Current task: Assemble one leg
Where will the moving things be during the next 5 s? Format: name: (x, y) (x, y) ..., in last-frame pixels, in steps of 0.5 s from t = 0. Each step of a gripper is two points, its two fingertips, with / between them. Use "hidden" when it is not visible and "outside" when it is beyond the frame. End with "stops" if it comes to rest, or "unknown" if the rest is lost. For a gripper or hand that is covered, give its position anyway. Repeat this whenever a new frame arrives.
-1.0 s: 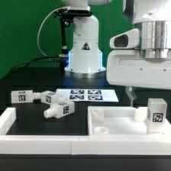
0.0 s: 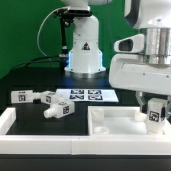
white table leg with tags: (156, 117) (154, 117) (155, 117) (156, 117) (157, 117) (156, 117) (154, 117) (151, 115) (152, 114) stops
white square tabletop: (128, 122) (128, 122) (128, 122) (128, 122) (128, 122) (128, 122) (128, 122) (125, 121) stops
gripper: (149, 114)/(163, 116) (145, 113)/(152, 117) (146, 112)/(150, 116) (148, 105)/outside (144, 107)/outside (140, 108)/outside (136, 111)/(165, 112) (149, 112)/(152, 112) (152, 111)/(152, 111) (144, 98)/(162, 100) (142, 100)/outside

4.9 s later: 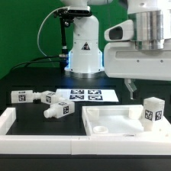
white table leg with tags: (154, 114) (153, 115) (154, 115) (153, 115) (155, 116) (156, 117) (156, 117) (156, 117) (157, 117) (157, 117) (156, 118)
white square tabletop: (123, 121) (123, 121) (125, 121) (126, 121) (127, 121) stops
gripper: (140, 99)/(169, 102) (144, 109)/outside (151, 110)/(164, 113) (155, 111)/(164, 114) (165, 113)/(166, 117) (154, 110)/outside (149, 111)/outside (147, 113)/outside (152, 113)/(166, 115) (156, 113)/(162, 117) (158, 113)/(159, 118)

